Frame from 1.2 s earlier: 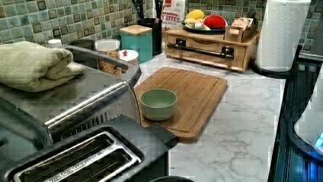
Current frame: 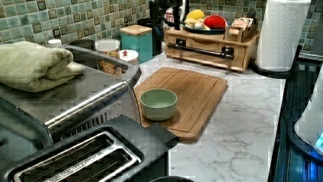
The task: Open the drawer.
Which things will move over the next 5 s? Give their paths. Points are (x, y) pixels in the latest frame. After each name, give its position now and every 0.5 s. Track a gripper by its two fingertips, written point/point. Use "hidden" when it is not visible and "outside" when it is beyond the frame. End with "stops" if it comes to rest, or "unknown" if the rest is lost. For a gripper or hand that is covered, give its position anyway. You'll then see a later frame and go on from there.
wooden drawer with black handle: (205, 51) (205, 51) (205, 51) (205, 51) (205, 51) (205, 51) (205, 51) (205, 51) (203, 52) (196, 57) (193, 60)
black robot gripper: (160, 39)/(176, 32) (176, 41)/(189, 33) (184, 41)/(196, 33) (185, 46)/(196, 38) (183, 51)/(194, 43) (185, 60)/(196, 52) (188, 68)/(198, 59) (188, 68)/(198, 59) (180, 70)/(192, 63) (166, 83)/(180, 73) (159, 88)/(173, 78)

